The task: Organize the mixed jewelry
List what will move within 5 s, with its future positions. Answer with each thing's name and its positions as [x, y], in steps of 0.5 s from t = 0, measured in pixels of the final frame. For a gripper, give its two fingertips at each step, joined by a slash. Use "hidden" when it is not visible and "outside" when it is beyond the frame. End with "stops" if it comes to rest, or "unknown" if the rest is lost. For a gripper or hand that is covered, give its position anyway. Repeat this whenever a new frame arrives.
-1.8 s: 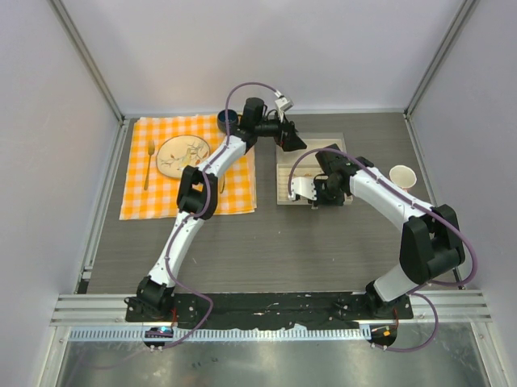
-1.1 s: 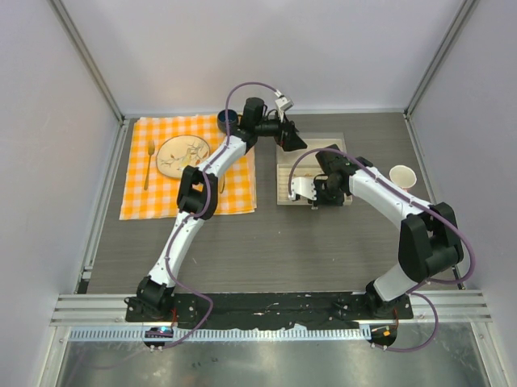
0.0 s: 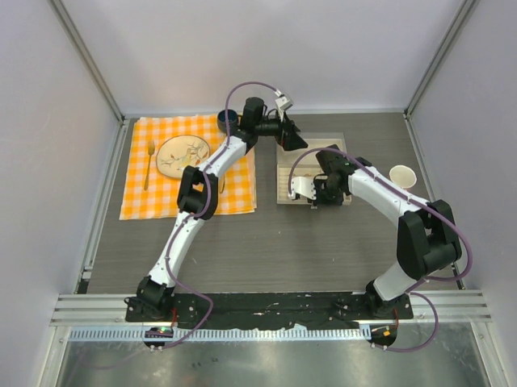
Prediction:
right gripper: [312, 206]/[317, 205] [312, 205]/[318, 204] [313, 204]/[318, 203] [313, 203]/[319, 203] [312, 201]/[318, 201] [312, 199]/[318, 199] [313, 199]/[319, 199] [313, 199]/[319, 198] [313, 198]/[319, 198] [313, 195]/[319, 195] [314, 191]/[320, 191]

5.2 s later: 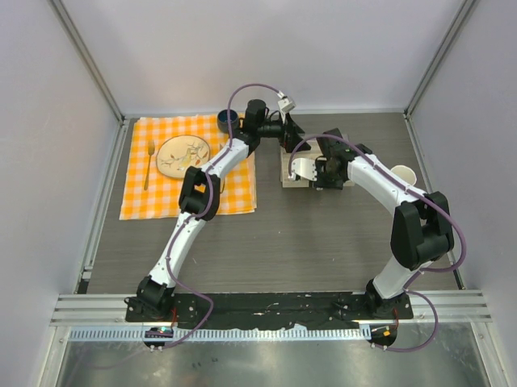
left gripper: [311, 148]/[305, 133] [311, 148]/[305, 133] [311, 148]/[306, 133] [311, 149]/[306, 134] [310, 150]/[306, 135] [310, 150]/[306, 135] [310, 146]/[305, 131] [303, 127]/[295, 111] [274, 114]/[261, 87] [221, 126]/[211, 93] [186, 141]/[176, 106]
right gripper: [315, 189]/[322, 189] [316, 188]/[322, 188] [314, 184]/[324, 186] [311, 176]/[328, 180] [309, 171]/[328, 178] [309, 170]/[328, 179] [311, 172]/[330, 181] [317, 175]/[336, 183] [342, 169]/[354, 161] [355, 140]/[372, 138] [362, 130]/[382, 131]

